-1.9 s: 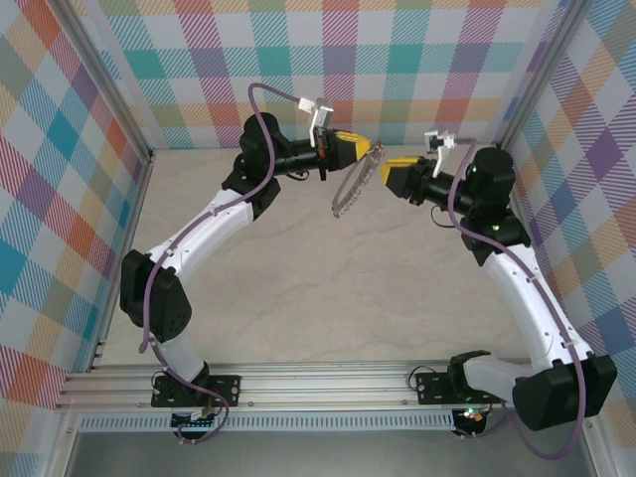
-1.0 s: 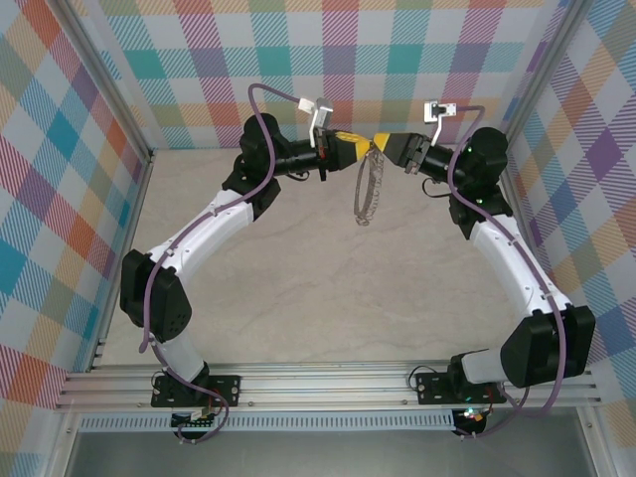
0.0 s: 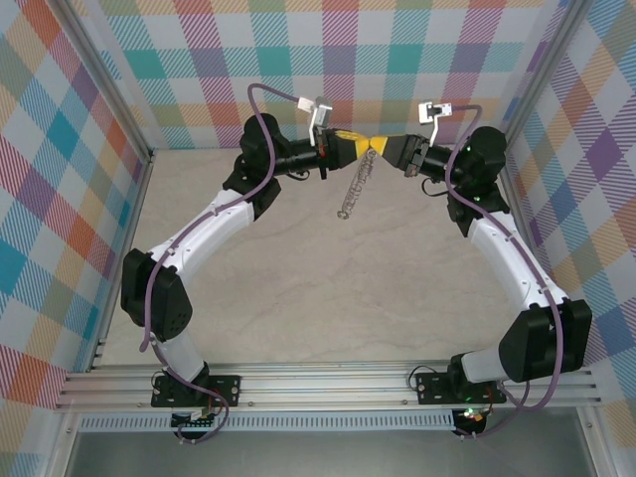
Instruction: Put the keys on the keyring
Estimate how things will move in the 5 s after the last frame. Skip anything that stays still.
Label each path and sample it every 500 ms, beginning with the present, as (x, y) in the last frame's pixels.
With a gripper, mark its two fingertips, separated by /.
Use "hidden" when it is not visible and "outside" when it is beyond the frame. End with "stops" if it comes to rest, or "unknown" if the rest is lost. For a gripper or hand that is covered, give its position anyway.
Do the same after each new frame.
metal key organizer with rings: (359, 180) (365, 183) (368, 192) (367, 194) (365, 193) (361, 195) (363, 195) (368, 195) (368, 189) (366, 181) (366, 178)
small silver key: (371, 162) (374, 164) (374, 177) (374, 175) (373, 176) (376, 178) (377, 179) (377, 183) (378, 174) (379, 162) (379, 155)
robot's left gripper: (369, 143)/(369, 143) (365, 143)/(368, 151) (357, 145)/(359, 156) (360, 158)/(361, 166) (363, 157)/(364, 164) (366, 157)/(366, 162) (370, 161)/(370, 161) (371, 157)/(371, 157) (373, 157)/(373, 157) (372, 146)/(372, 146) (371, 147)/(371, 147)
robot's right gripper: (372, 141)/(372, 141) (373, 143)/(373, 143) (372, 157)/(372, 157) (373, 158)/(373, 158) (371, 159)/(371, 158) (370, 158)/(370, 158) (370, 159)/(370, 158) (375, 152)/(380, 146) (393, 161)/(403, 157) (378, 170)/(388, 163) (370, 172)/(379, 165)

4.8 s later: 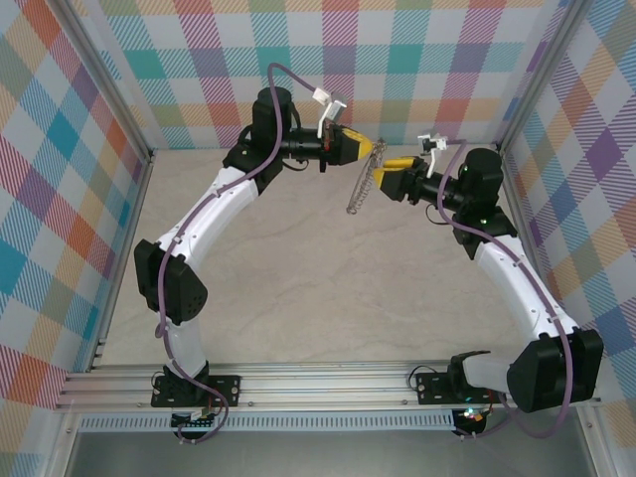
metal key organizer with rings: (366, 177) (366, 179) (367, 181) (364, 178) (356, 164) (358, 163) (370, 173) (367, 168) stops
small silver key: (380, 155) (379, 154) (379, 153) (379, 151) (379, 146) (378, 141) (376, 149) (372, 147) stops
robot's left gripper: (372, 147)/(372, 147) (372, 148)/(372, 148) (371, 146)/(371, 146) (373, 142)/(373, 142) (372, 140)/(372, 140) (370, 135)/(370, 135) (369, 134)/(369, 134) (365, 124)/(365, 124) (366, 124)/(367, 124) (369, 128)/(369, 128) (370, 129)/(370, 129)
robot's right gripper: (374, 172)/(384, 165) (369, 166)/(374, 161) (368, 168)/(369, 168) (364, 165)/(364, 165) (360, 159)/(360, 159) (357, 155)/(357, 154) (360, 173)/(366, 168) (394, 165)/(401, 163) (397, 129)/(401, 127) (392, 124)/(393, 123) (385, 126)/(387, 124)

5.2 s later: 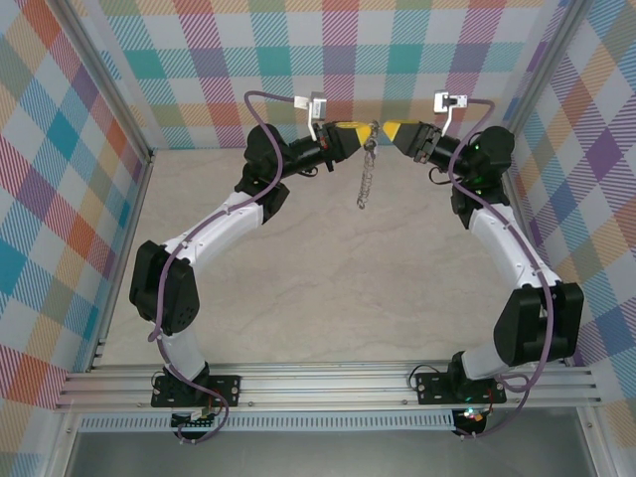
metal key organizer with rings: (369, 165) (372, 169) (369, 168) (371, 174) (373, 182) (376, 195) (379, 191) (373, 200) (373, 198) (377, 193) (379, 186)
small silver key: (371, 147) (372, 149) (371, 148) (372, 154) (375, 163) (378, 174) (376, 180) (377, 179) (377, 179) (378, 176) (383, 166)
robot's left gripper: (370, 129)/(370, 129) (370, 129)/(370, 129) (370, 129)/(370, 129) (372, 131)/(372, 131) (370, 131)/(373, 135) (366, 132)/(370, 141) (365, 149)/(366, 158) (371, 154)/(371, 163) (376, 158)/(376, 164) (378, 157)/(378, 158) (382, 152)/(382, 153)
robot's right gripper: (385, 126)/(387, 124) (389, 126)/(391, 124) (376, 131)/(378, 129) (374, 126)/(375, 126) (373, 130)/(374, 130) (377, 150)/(377, 149) (376, 159)/(377, 158) (376, 156)/(376, 156) (375, 156)/(375, 156) (377, 151)/(378, 151) (399, 147)/(403, 143)

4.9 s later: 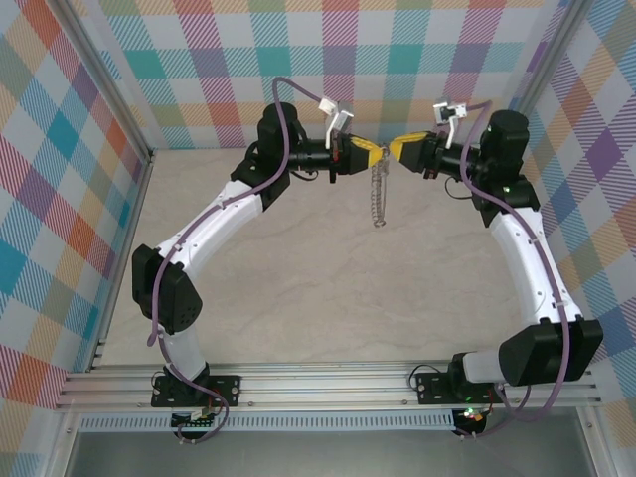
metal key organizer with rings: (380, 186) (378, 186) (373, 179) (372, 176) (365, 169) (355, 165) (366, 173) (370, 184) (369, 191) (374, 192) (374, 193)
small silver key: (384, 167) (383, 163) (385, 158) (384, 156) (382, 155) (381, 154) (383, 159) (385, 162) stops
robot's left gripper: (382, 154)/(382, 154) (383, 146)/(383, 146) (383, 143)/(383, 143) (383, 142)/(383, 142) (383, 142)/(383, 142) (382, 140)/(382, 141) (382, 145)/(382, 145) (381, 150)/(381, 151) (381, 151)/(381, 151) stops
robot's right gripper: (392, 145)/(395, 142) (398, 166)/(408, 162) (384, 170)/(394, 161) (377, 162)/(380, 159) (373, 161)/(374, 160) (366, 160)/(367, 160) (379, 165)/(379, 165) (380, 165)/(380, 165) (374, 168)/(375, 167) (378, 171)/(379, 170) (385, 170)/(385, 169)

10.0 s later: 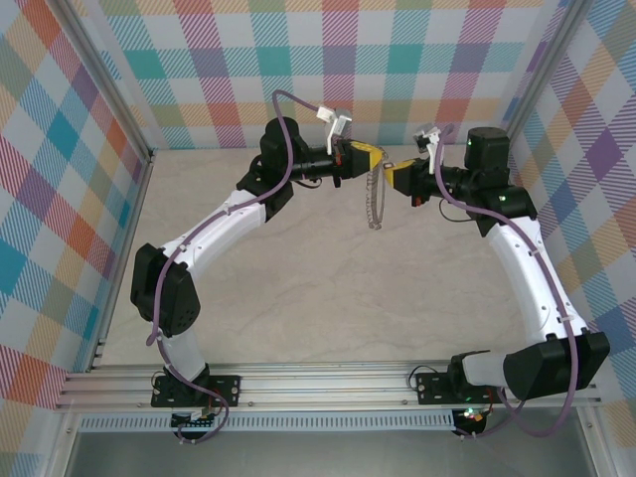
metal key organizer with rings: (376, 189) (376, 188) (377, 186) (378, 186) (379, 186) (379, 187) (374, 191) (370, 190) (363, 185) (362, 207) (357, 223)
small silver key: (389, 166) (389, 164) (390, 162) (391, 159) (391, 157) (391, 154) (390, 155) (385, 160) (370, 157) (378, 186) (382, 227)
robot's left gripper: (381, 155)/(381, 155) (381, 155)/(381, 155) (381, 154)/(381, 154) (381, 155)/(381, 155) (381, 155)/(381, 155) (381, 156)/(381, 156) (376, 149)/(382, 157) (342, 138)/(351, 144) (317, 145)/(327, 149) (316, 148)/(327, 151) (312, 163)/(322, 166)
robot's right gripper: (387, 173)/(387, 172) (386, 175)/(386, 174) (388, 167)/(388, 166) (388, 165)/(388, 164) (387, 162)/(388, 162) (389, 162)/(389, 162) (388, 161)/(388, 161) (383, 166)/(383, 165) (369, 163)/(369, 163) (376, 193)/(377, 193) (378, 233)/(379, 233)

